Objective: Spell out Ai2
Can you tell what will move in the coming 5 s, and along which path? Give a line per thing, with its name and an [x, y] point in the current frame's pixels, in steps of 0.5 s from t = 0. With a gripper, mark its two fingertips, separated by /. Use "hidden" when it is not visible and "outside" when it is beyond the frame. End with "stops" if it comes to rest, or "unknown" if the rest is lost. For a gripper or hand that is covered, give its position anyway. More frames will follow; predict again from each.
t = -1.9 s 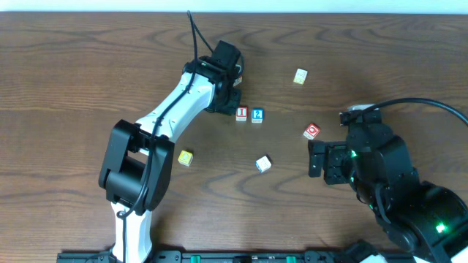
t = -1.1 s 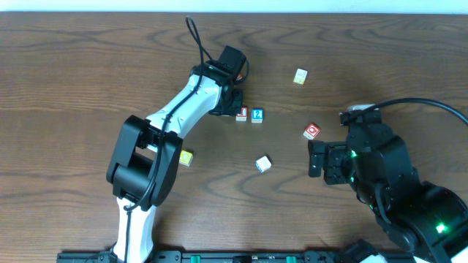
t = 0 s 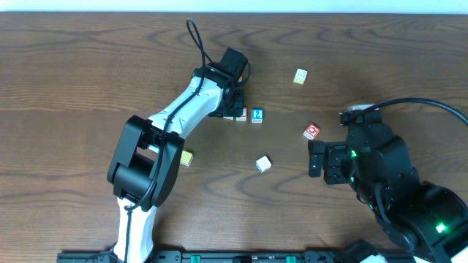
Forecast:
robot's left gripper: [222, 110]/[235, 111] [222, 110]/[235, 110] [225, 91]/[226, 91] [217, 104]/[217, 104] [220, 107]/[221, 107] [223, 109]/[224, 110] [212, 111]/[213, 111] [143, 60]/[144, 60] [134, 64]/[134, 64] [133, 63]/[135, 62] [131, 66]/[138, 64]
robot's right gripper: [311, 143]/[357, 140] [311, 143]/[357, 141] [311, 143]/[357, 140] [311, 143]/[357, 140] [311, 143]/[357, 140] [311, 143]/[357, 140] [311, 143]/[357, 140] [312, 147]/[358, 144] [330, 190]/[377, 181] [300, 123]/[346, 117] [284, 89]/[284, 89]

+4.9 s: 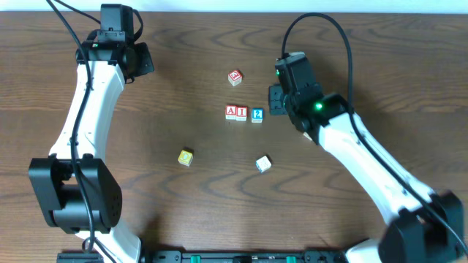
robot's left gripper: [131, 65]/[137, 64] [130, 66]/[139, 64] [129, 65]/[139, 63] [129, 65]/[139, 63] [129, 65]/[139, 62] [129, 64]/[139, 62] [130, 61]/[135, 60] [116, 81]/[117, 81] [89, 152]/[139, 154] [89, 154]/[139, 157] [99, 170]/[143, 171]
robot's right gripper: [277, 92]/[288, 91] [276, 100]/[276, 100] [270, 112]/[270, 112] [267, 118]/[267, 118] [262, 119]/[262, 119] [260, 117]/[260, 117] [283, 91]/[283, 91] [329, 102]/[329, 102] [341, 171]/[392, 163] stops

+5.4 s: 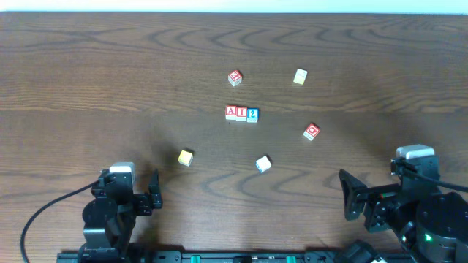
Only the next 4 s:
robot's right gripper: [341, 172]/[392, 164] [341, 172]/[392, 164] [341, 172]/[392, 164] [344, 168]/[396, 158] [331, 172]/[373, 169] [315, 183]/[351, 178] [335, 178]/[372, 182] [335, 178]/[372, 183] unknown

